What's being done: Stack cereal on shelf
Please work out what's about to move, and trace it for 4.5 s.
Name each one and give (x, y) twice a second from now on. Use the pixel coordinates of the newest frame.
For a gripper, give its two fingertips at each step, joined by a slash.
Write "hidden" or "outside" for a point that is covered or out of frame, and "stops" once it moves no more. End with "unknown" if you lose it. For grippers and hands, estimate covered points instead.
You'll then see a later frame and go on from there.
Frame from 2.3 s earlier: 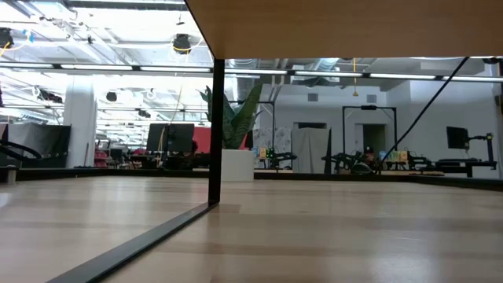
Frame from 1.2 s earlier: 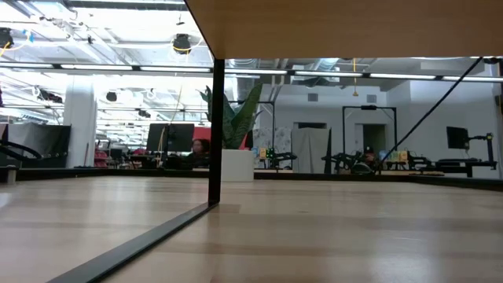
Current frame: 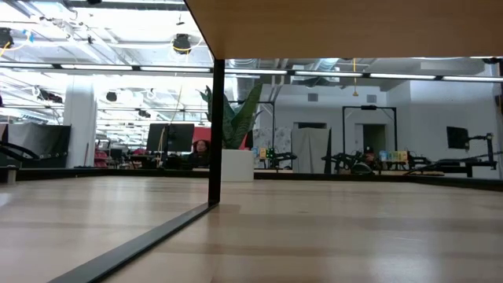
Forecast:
robot's left gripper: outside outside (110, 26)/(110, 26) (118, 59)/(118, 59) (111, 63)/(111, 63) stops
robot's right gripper: outside outside (415, 36)/(411, 41) (409, 54)/(405, 59) (409, 57)/(406, 61) stops

